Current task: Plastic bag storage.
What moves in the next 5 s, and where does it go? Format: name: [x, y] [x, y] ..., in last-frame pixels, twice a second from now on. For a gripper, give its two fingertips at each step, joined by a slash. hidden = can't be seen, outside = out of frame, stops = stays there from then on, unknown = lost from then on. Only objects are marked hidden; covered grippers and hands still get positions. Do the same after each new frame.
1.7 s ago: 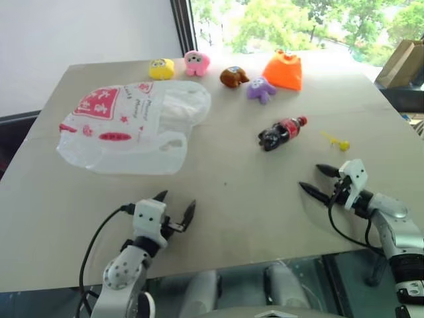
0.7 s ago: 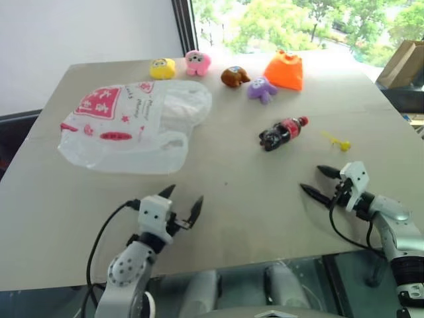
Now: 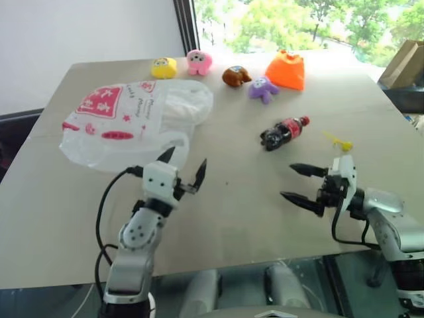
white plastic bag with red print: [136, 126] [135, 125] [135, 125] [147, 130] [148, 137] [144, 137] [161, 132] [196, 129] [191, 133] [191, 141] [188, 140]
small cola bottle: [284, 133] [285, 133] [286, 133] [282, 132] [275, 130] [267, 133] [258, 138] [254, 137] [253, 131] [236, 136] [221, 127]
yellow lollipop: [341, 143] [343, 143] [344, 143] hidden hidden hidden [321, 139] hidden [335, 138] hidden [336, 138]
left gripper: [175, 146]/[206, 158] [168, 152]/[186, 158] [161, 158]/[166, 158] [167, 166]/[172, 167] [157, 178]/[164, 179] [154, 168]/[162, 169] [173, 159]/[182, 160] [207, 169]/[215, 170] [204, 176]/[211, 179] [205, 178]/[212, 181] [200, 178]/[207, 180]
right gripper: [280, 193]/[290, 166] [275, 186]/[285, 159] [270, 180]/[280, 152] [278, 148]/[286, 126] [267, 138]/[266, 122] [255, 145]/[254, 126] [250, 150]/[250, 125] [244, 150]/[245, 123] [244, 146]/[243, 116] [230, 149]/[231, 123] [223, 136]/[225, 119]

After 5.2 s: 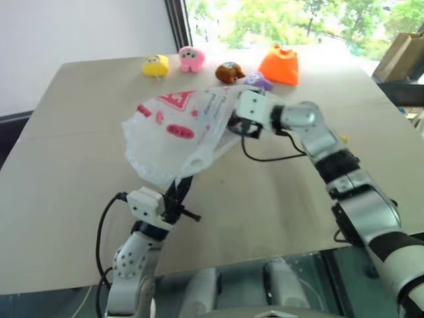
white plastic bag with red print: [188, 132] [191, 131] [189, 142] [187, 142] [185, 142] [186, 142] stops
yellow lollipop: [339, 138] hidden [332, 136] [299, 137] [266, 138] [242, 144] [242, 156] [242, 156] [239, 164] [238, 160] [237, 141]
left gripper: [185, 172]/[193, 174] [164, 156]/[169, 154] [184, 180]/[191, 185] [182, 182]/[188, 186] [179, 184]/[186, 188] [178, 185]/[184, 188] [180, 184]/[186, 187] [180, 184]/[187, 188] stops
right gripper: [224, 127]/[229, 109] [268, 132]/[278, 106] [330, 144]/[347, 130] [295, 136]/[312, 121] [260, 128]/[277, 111] [236, 130]/[252, 110] [259, 142]/[274, 121] [240, 168]/[248, 141] [236, 169]/[241, 151] [237, 162]/[240, 152] [237, 143]/[241, 135]

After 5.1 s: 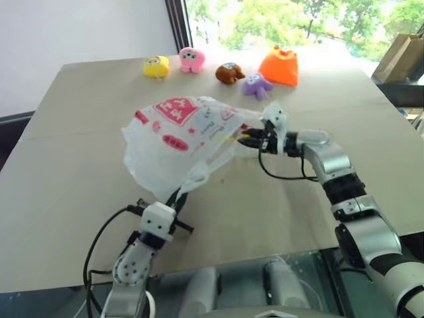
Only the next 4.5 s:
white plastic bag with red print: [187, 143] [183, 143] [178, 143] [185, 140] [191, 140] [189, 141] [197, 112] [209, 71] [222, 91] [233, 116]
small cola bottle: [221, 127] [218, 126] [215, 125] [219, 125] [216, 128] [214, 128] [227, 122] [245, 111] [252, 113] [255, 116]
yellow lollipop: [237, 137] [217, 129] hidden hidden hidden hidden hidden hidden hidden hidden
left gripper: [182, 187]/[188, 190] [185, 182]/[190, 188] [189, 179]/[193, 187] [186, 178]/[191, 185] [178, 183]/[185, 185] [180, 179]/[186, 183] [147, 107]/[154, 109] [106, 12]/[115, 12] [132, 78]/[148, 81] [146, 148]/[174, 157]
right gripper: [237, 140]/[241, 132] [215, 131]/[214, 125] [201, 129]/[200, 123] [209, 148]/[219, 129] [248, 140]/[266, 119] [254, 138]/[263, 131] [274, 89]/[281, 85] [294, 12]/[299, 8] [296, 68]/[304, 58] [291, 163]/[301, 143]

